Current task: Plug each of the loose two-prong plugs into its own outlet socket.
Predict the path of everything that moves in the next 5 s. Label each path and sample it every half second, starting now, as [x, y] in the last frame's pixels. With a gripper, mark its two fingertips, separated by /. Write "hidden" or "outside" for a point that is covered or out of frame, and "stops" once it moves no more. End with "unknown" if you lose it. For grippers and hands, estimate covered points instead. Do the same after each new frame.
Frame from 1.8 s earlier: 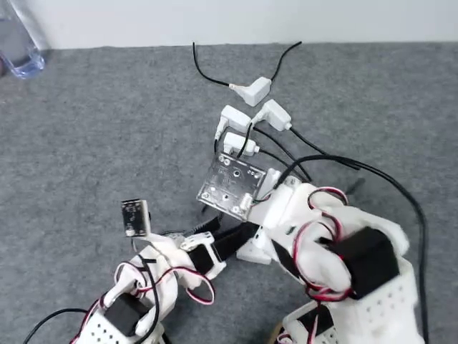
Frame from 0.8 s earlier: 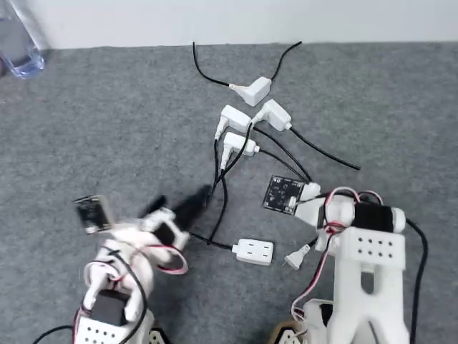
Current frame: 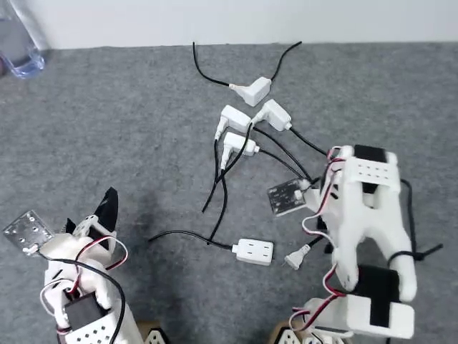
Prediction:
white two-prong plug: [296, 258] [296, 258] [301, 271] [298, 263] [295, 225] hidden hidden hidden hidden hidden hidden
left gripper: [69, 219]/[112, 188] [69, 219]/[112, 188] [69, 219]/[112, 188] [69, 219]/[113, 189] [72, 219]/[117, 190] [73, 219]/[117, 190] [73, 219]/[117, 190] [73, 219]/[117, 190] [73, 219]/[117, 190] [98, 213]/[140, 186] [150, 200]/[189, 179]
right gripper: [328, 247]/[342, 224] [308, 262]/[313, 242] [313, 271]/[308, 261] [310, 265]/[307, 255] [305, 230]/[305, 220] [306, 220]/[306, 209] [308, 215]/[308, 205] [308, 214]/[307, 203] [307, 215]/[306, 204] [291, 217]/[291, 206] [255, 218]/[257, 207]

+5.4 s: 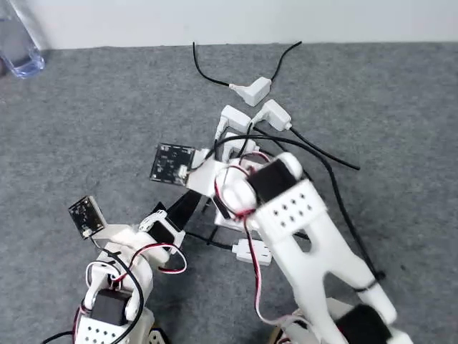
white two-prong plug: hidden hidden hidden hidden hidden hidden hidden [208, 184] [255, 187] hidden hidden
left gripper: [160, 203]/[200, 184] [158, 201]/[197, 180] [157, 199]/[194, 177] [156, 199]/[193, 177] [156, 199]/[193, 177] [156, 199]/[193, 177] [156, 199]/[193, 177] [146, 193]/[182, 169] stops
right gripper: [229, 208]/[233, 197] [220, 197]/[224, 186] [213, 194]/[217, 184] [211, 196]/[215, 186] [212, 196]/[216, 186] [212, 194]/[217, 184] [213, 193]/[218, 183] [217, 190]/[220, 180] [264, 192]/[266, 182] [311, 198]/[314, 188] [281, 206]/[287, 197]

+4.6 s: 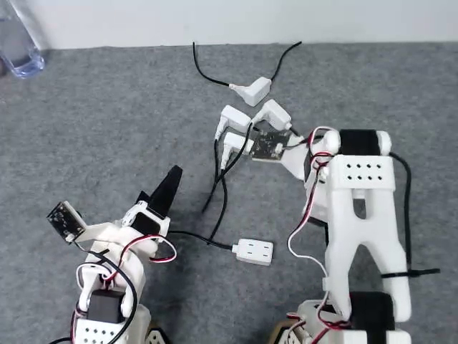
left gripper: [142, 191]/[177, 166] [144, 193]/[180, 168] [144, 193]/[180, 168] [144, 193]/[180, 168] [144, 193]/[180, 168] [144, 193]/[180, 168] [144, 193]/[180, 168] [144, 193]/[180, 168] [153, 195]/[190, 174] [162, 196]/[200, 179] [163, 196]/[201, 180]
right gripper: [318, 199]/[323, 190] [272, 208]/[278, 199] [264, 209]/[269, 199] [261, 209]/[266, 199] [255, 207]/[262, 196] [254, 208]/[261, 196] [254, 207]/[261, 197] [249, 206]/[256, 197] [225, 209]/[230, 199] [220, 210]/[225, 201] [208, 211]/[214, 202]

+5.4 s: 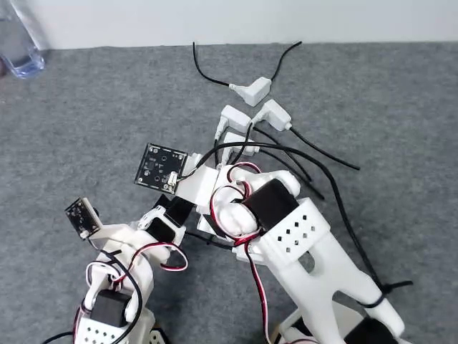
left gripper: [163, 195]/[200, 178] [162, 194]/[199, 177] [162, 194]/[199, 177] [162, 197]/[199, 179] [149, 193]/[185, 173] [135, 205]/[175, 182] [109, 229]/[156, 209] [104, 228]/[153, 208] stops
right gripper: [208, 211]/[213, 201] [208, 201]/[213, 191] [208, 201]/[213, 191] [208, 201]/[213, 191] [212, 195]/[218, 186] [235, 208]/[240, 198] [258, 228]/[260, 217] [287, 226]/[288, 215] [285, 240]/[285, 229] [284, 248]/[283, 237] [283, 248]/[282, 236]

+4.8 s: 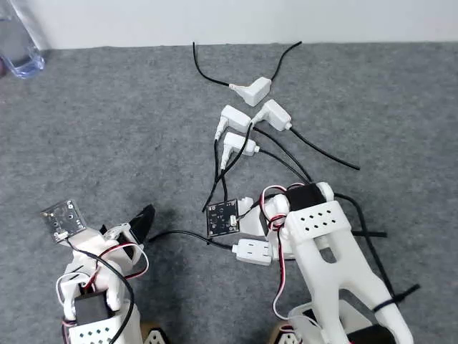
white outlet socket: [253, 252] [253, 252] [248, 255] [242, 258] [238, 259] [236, 258] [235, 257] [234, 258] [232, 259] [239, 242] [248, 219]
right gripper: [284, 248]/[283, 236] [281, 248]/[280, 236] [272, 251]/[270, 240] [263, 254]/[261, 243] [254, 256]/[252, 244] [248, 255]/[245, 243] [244, 255]/[241, 244] [240, 259]/[237, 247] [239, 262]/[236, 250] [246, 245]/[245, 233] [261, 194]/[263, 184]

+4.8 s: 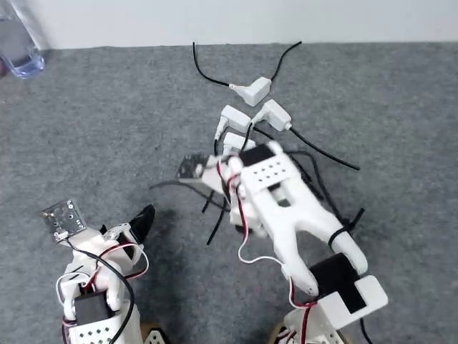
white outlet socket: [248, 219] hidden hidden hidden [273, 125] stops
left gripper: [103, 226]/[152, 206] [103, 226]/[152, 206] [103, 225]/[151, 205] [103, 224]/[151, 204] [103, 224]/[151, 203] [103, 224]/[150, 202] [102, 224]/[150, 201] [102, 224]/[150, 201] [105, 226]/[152, 204] [121, 236]/[170, 229] [123, 242]/[172, 239]
right gripper: [255, 223]/[255, 211] [269, 152]/[275, 143] [275, 136]/[282, 127] [278, 134]/[286, 125] [281, 132]/[290, 123] [283, 159]/[308, 145] [285, 186]/[326, 167] [292, 217]/[342, 199] [299, 231]/[353, 216] [299, 243]/[352, 232] [299, 250]/[352, 239]

